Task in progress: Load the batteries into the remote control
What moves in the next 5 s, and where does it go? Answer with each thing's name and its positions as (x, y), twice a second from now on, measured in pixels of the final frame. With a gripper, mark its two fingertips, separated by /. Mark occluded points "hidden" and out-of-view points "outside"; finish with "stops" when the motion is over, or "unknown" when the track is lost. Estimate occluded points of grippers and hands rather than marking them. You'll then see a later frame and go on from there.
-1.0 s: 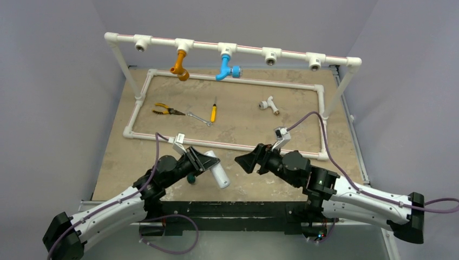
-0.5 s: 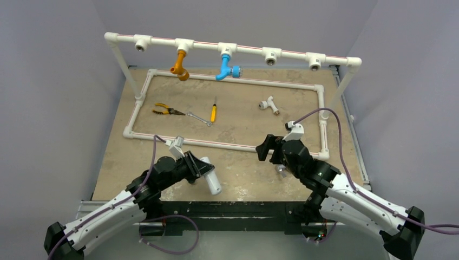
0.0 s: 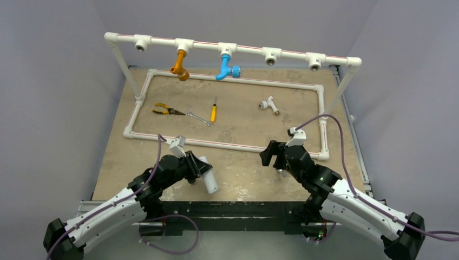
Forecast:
white remote control: (207, 175) (214, 161) (214, 166) (213, 172) (214, 170) hidden (242, 166) (238, 171) (236, 174) stops
robot's left gripper: (208, 166)/(211, 166) (213, 152)/(216, 151) (206, 164)/(209, 161) (209, 167)/(213, 164) (213, 166)/(216, 163) (214, 167)/(224, 159) (199, 163)/(217, 152) (194, 163)/(211, 155) (196, 162)/(212, 154) (192, 161)/(210, 155) (181, 164)/(200, 160)
robot's right gripper: (260, 153)/(278, 154) (238, 175)/(256, 161) (216, 185)/(232, 165) (214, 181)/(227, 165) (217, 177)/(222, 171) (221, 173)/(225, 170) (239, 169)/(243, 167) (236, 179)/(239, 178) (238, 177)/(248, 176) (246, 162)/(264, 157) (263, 156)/(284, 152)

